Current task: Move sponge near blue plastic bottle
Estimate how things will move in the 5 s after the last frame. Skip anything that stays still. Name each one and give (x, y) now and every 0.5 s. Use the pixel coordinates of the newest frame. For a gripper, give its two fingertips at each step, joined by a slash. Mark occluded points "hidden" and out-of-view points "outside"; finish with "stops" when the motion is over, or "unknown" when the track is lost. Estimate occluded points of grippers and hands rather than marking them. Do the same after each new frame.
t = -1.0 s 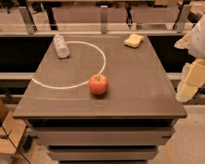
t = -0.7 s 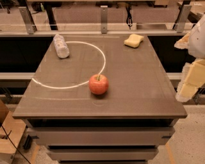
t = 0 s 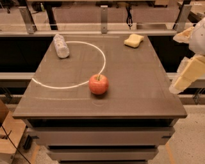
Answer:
robot gripper: (172, 91)/(175, 38) (165, 82)/(170, 34) (155, 76)/(166, 33) (143, 69)/(162, 32) (134, 62)/(154, 32) (128, 58)/(149, 33) (127, 58)/(149, 34) (124, 56)/(148, 36) (121, 49)/(148, 33) (119, 47)/(146, 35) (118, 47)/(145, 36)

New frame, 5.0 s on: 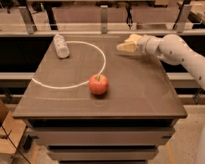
yellow sponge: (134, 41) (133, 40) (132, 40) (129, 38) (121, 32) (117, 35) (107, 37) (93, 42) (78, 48) (77, 50) (75, 51)
robot gripper: (118, 47)/(145, 36) (121, 46)/(141, 37) (123, 44)/(138, 37) (122, 41)/(133, 35) (115, 35)/(126, 29) (112, 38)/(121, 31) (104, 41)/(111, 34) (92, 45)/(97, 38) (78, 51)/(82, 43) (76, 54)/(81, 44) (73, 57)/(80, 44)

